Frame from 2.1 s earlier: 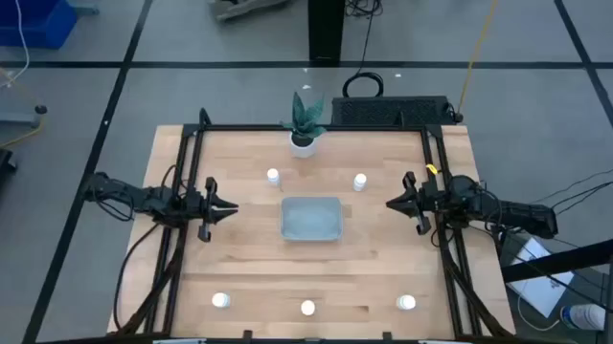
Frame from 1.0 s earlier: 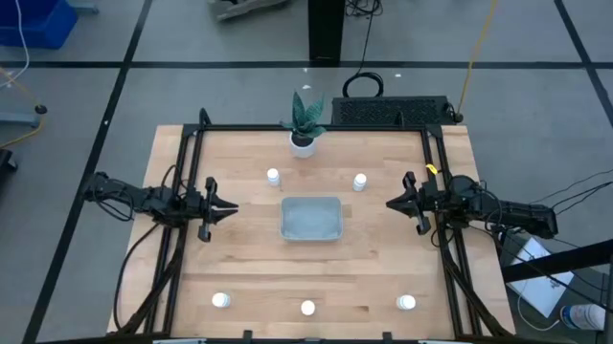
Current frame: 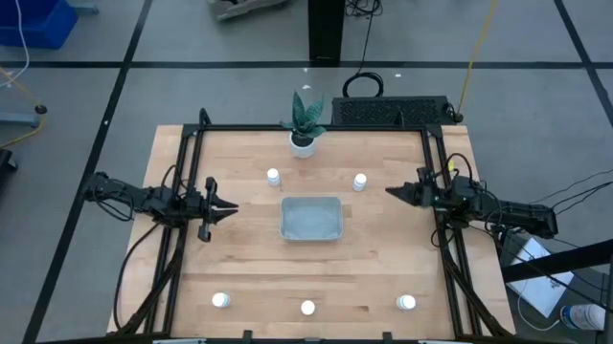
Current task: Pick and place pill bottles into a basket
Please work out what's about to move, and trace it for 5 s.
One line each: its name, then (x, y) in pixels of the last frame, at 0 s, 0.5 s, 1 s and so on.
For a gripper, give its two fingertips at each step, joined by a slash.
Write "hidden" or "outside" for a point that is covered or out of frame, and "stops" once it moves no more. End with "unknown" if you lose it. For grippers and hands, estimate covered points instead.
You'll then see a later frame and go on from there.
robot's left gripper: (238, 207)/(237, 211) (237, 194)/(237, 197) (230, 182)/(230, 185) (229, 180)/(229, 182) stops
robot's right gripper: (386, 188)/(386, 188) (390, 173)/(390, 174) (402, 150)/(401, 150) (344, 159)/(349, 155) (353, 162)/(365, 151) (352, 176)/(363, 164) (355, 179)/(368, 168) (355, 182)/(368, 172) (357, 180)/(365, 174) (354, 176)/(360, 172) (341, 149)/(344, 146)

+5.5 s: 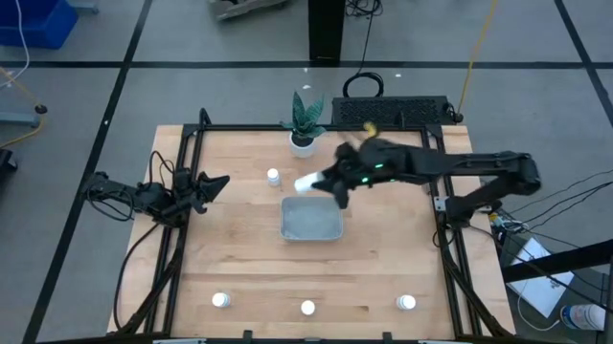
white pill bottle: (309, 182) hidden hidden hidden (324, 218) stops
robot's left gripper: (229, 177)/(229, 179) (229, 177)/(229, 179) (229, 177)/(229, 179) (229, 177)/(229, 179) (229, 177)/(229, 179) (229, 177)/(229, 179) (228, 175)/(227, 176) (227, 173)/(227, 175) (219, 163)/(218, 164) (225, 148)/(224, 151) (251, 156)/(265, 160)
robot's right gripper: (314, 182)/(317, 176) (316, 211)/(319, 202) (321, 218)/(323, 209) (321, 220)/(325, 210) (323, 216)/(328, 200) (337, 204)/(337, 203) (370, 209)/(370, 209) (379, 200)/(379, 200) stops

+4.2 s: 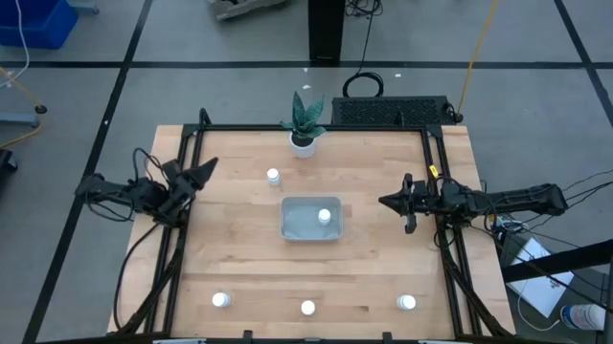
white pill bottle: (273, 178) (273, 178) (273, 178) (273, 178) (273, 178) (273, 178) (273, 178) (273, 178) hidden (287, 172) (295, 188)
robot's left gripper: (217, 158)/(216, 159) (241, 147)/(247, 152) (265, 155)/(279, 161) (269, 161)/(284, 169) (263, 164)/(279, 172) (266, 169)/(281, 176) (267, 172)/(281, 180) (268, 172)/(279, 179) (266, 175)/(272, 179) (272, 166)/(279, 170) (291, 181)/(296, 189)

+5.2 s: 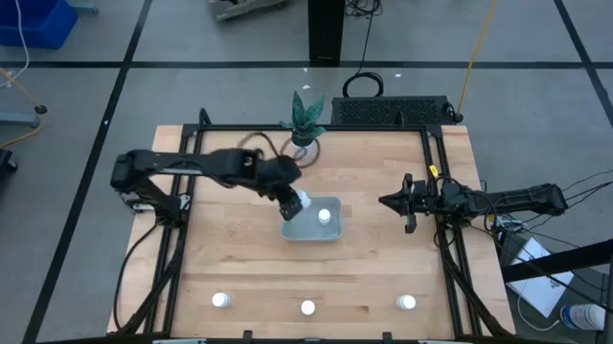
white pill bottle: (301, 199) hidden (309, 210) stops
robot's left gripper: (295, 191)/(300, 200) (300, 208)/(304, 216) (304, 202)/(308, 211) (307, 203)/(312, 212) (305, 202)/(311, 212) (292, 210)/(298, 220) (272, 228)/(282, 233) (218, 298)/(231, 298) (213, 296)/(228, 296) (213, 290)/(227, 289) (209, 299)/(233, 299)

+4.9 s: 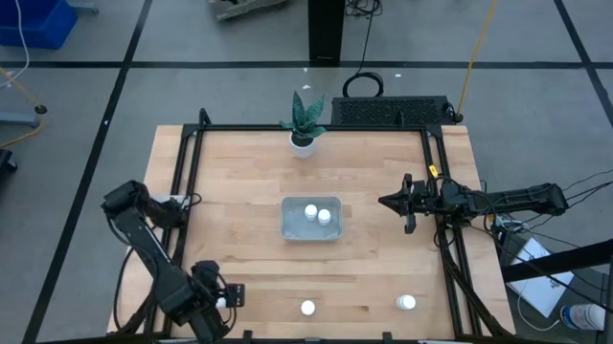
white pill bottle: (221, 300) hidden hidden hidden hidden hidden hidden hidden hidden (259, 259) (273, 213)
robot's left gripper: (209, 295)/(232, 295) (211, 300)/(234, 300) (205, 298)/(229, 298) (210, 300)/(233, 300) (214, 303)/(230, 303) (216, 303)/(228, 303) (222, 300)/(235, 300) (223, 292)/(239, 291) (224, 290)/(240, 289) (234, 284)/(244, 283) (260, 205)/(269, 204)

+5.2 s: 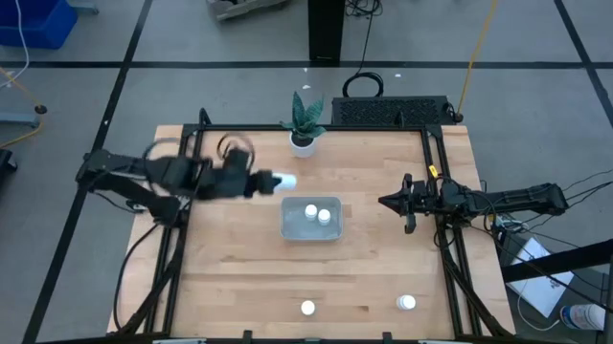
white pill bottle: (283, 182) (296, 191) hidden hidden hidden hidden (295, 214) stops
robot's left gripper: (274, 179)/(282, 178) (288, 184)/(296, 187) (287, 202)/(293, 208) (289, 207)/(293, 216) (292, 205)/(296, 214) (290, 202)/(297, 218) (298, 199)/(299, 201) (300, 201)/(300, 202) (250, 201)/(250, 202) (241, 198)/(241, 199) (236, 220)/(235, 223)
robot's right gripper: (379, 201)/(379, 200) (379, 201)/(379, 200) (379, 201)/(379, 200) (379, 201)/(379, 200) (379, 201)/(379, 200) (379, 201)/(379, 200) (379, 201)/(379, 200) (380, 198)/(380, 198) (401, 173)/(400, 173) (423, 156)/(422, 156) (370, 186)/(368, 183)

